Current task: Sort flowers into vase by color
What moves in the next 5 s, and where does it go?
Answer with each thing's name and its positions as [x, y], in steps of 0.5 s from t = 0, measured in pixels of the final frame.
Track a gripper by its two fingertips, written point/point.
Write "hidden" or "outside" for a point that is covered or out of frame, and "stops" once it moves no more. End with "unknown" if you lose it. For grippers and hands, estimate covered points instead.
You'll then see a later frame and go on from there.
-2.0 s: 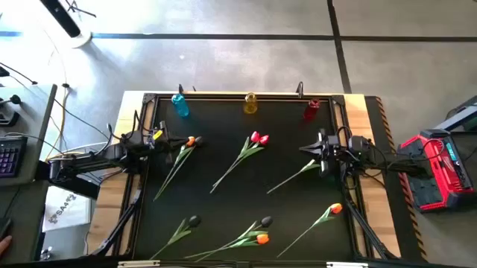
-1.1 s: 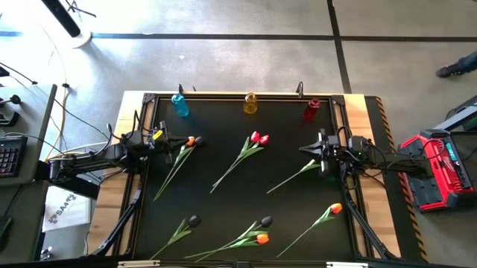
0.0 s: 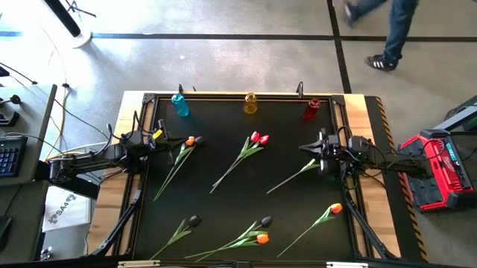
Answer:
left gripper: [189, 140]/[189, 138] [187, 134]/[187, 132] [186, 131]/[186, 129] [189, 136]/[190, 134] [189, 151]/[193, 146] [182, 156]/[191, 151] [179, 158]/[189, 152] [178, 159]/[188, 154] [178, 160]/[187, 155] [180, 159]/[186, 157] [183, 159]/[186, 158]
right gripper: [299, 147]/[299, 148] [299, 145]/[299, 147] [304, 131]/[303, 133] [297, 135]/[296, 137] [285, 135]/[285, 138] [280, 139]/[280, 142] [273, 148]/[273, 151] [270, 151]/[270, 154] stops

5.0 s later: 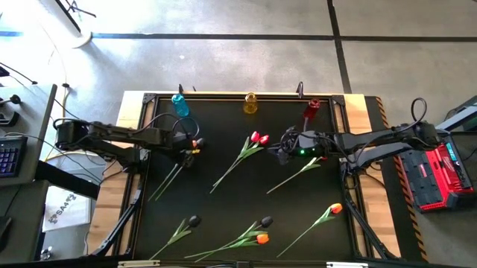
orange tulip: [174, 167] [178, 164] [184, 161] [193, 152] [192, 117] [185, 83] [177, 67] [171, 67] [171, 66] [172, 76] [174, 85]
black tulip without leaves: [181, 167] [182, 167] [185, 169] [190, 170] stops
left gripper: [183, 159]/[186, 158] [183, 157]/[186, 156] [187, 153]/[190, 151] [194, 144]/[197, 142] [192, 112]/[193, 110] [185, 78]/[184, 75] [177, 61]/[176, 59] [171, 61]/[169, 59] [170, 59]/[168, 57] [173, 69]/[171, 66] [175, 78]/[171, 74]
right gripper: [267, 149]/[268, 152] [266, 147]/[267, 150] [266, 146]/[267, 149] [265, 145]/[266, 148] [264, 143]/[264, 146] [264, 140]/[265, 142] [266, 136]/[267, 139] stops

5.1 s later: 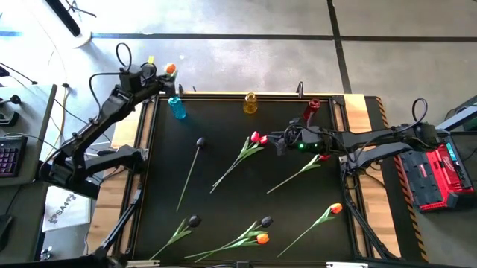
left gripper: [175, 80]/[171, 75] [171, 84]/[163, 79] [164, 101]/[158, 93] [172, 118]/[171, 111] [178, 139]/[183, 133] [183, 158]/[191, 153] [190, 173]/[199, 168] [203, 188]/[212, 183] [208, 194]/[217, 189] [209, 194]/[218, 188] [213, 192]/[221, 185]
right gripper: [266, 136]/[266, 138] [266, 136]/[266, 138] [270, 140]/[270, 143] [277, 154]/[278, 157] [275, 168]/[276, 172] [270, 177]/[273, 182] [269, 183]/[271, 189] [281, 198]/[286, 207] [300, 210]/[307, 220] [310, 217]/[317, 225] [310, 220]/[313, 224]

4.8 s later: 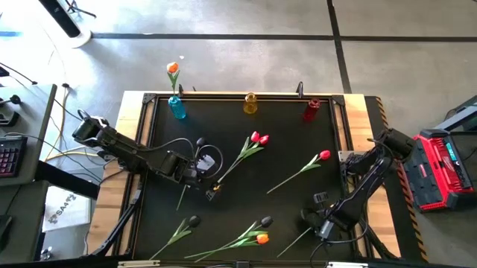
orange tulip: [313, 226] [305, 219] [286, 214] [266, 198] [255, 187] [246, 177] [243, 170] [243, 161] [252, 143] [253, 135] [250, 134]
left gripper: [209, 194]/[218, 188] [221, 189]/[227, 181] [230, 185]/[233, 175] [231, 182]/[233, 171] [237, 179]/[236, 170] [242, 175]/[238, 169] [242, 169]/[241, 167] [246, 162]/[245, 159] [253, 145]/[253, 142] [254, 138]/[254, 135] [251, 138]/[251, 135]
right gripper: [312, 222]/[317, 227] [306, 217]/[307, 220] [290, 213]/[288, 216] [268, 195]/[266, 198] [260, 187]/[257, 190] [252, 178]/[249, 182] [251, 162]/[251, 171] [263, 132]/[266, 141] [277, 132]/[277, 138] [279, 139]/[277, 144] [271, 150]/[269, 156]

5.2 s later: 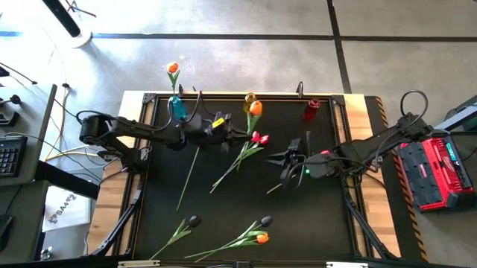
orange tulip: [248, 133] [230, 122] [205, 99] [182, 79] [161, 66] [162, 64] [167, 70] [170, 79] [171, 83] stops
left gripper: [250, 138]/[250, 136] [233, 127]/[233, 124] [209, 104]/[208, 101] [187, 81]/[184, 79] [165, 67]/[162, 65] [166, 66]/[163, 65] [170, 70]/[167, 68] [171, 79]/[167, 76] [173, 94]/[166, 88] [175, 107]/[170, 101] [177, 121]/[174, 114]

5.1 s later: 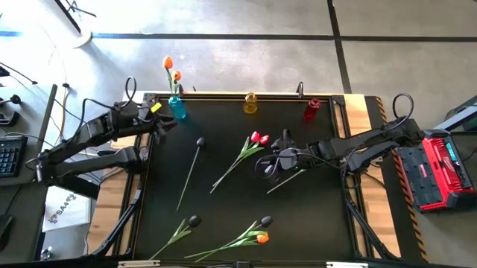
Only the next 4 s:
left gripper: [177, 124]/[174, 116] [178, 143]/[179, 136] [180, 161]/[184, 155] [182, 183]/[190, 177] [195, 206]/[204, 200] [202, 226]/[211, 220] [209, 245]/[218, 239] [214, 248]/[221, 242] [217, 246]/[222, 241]
right gripper: [262, 158]/[260, 164] [262, 174]/[263, 181] [266, 185]/[269, 191] [268, 185]/[271, 192] [269, 186]/[272, 193] [272, 192]/[275, 199] [275, 198]/[279, 205] [279, 204]/[284, 211] [284, 210]/[289, 217]

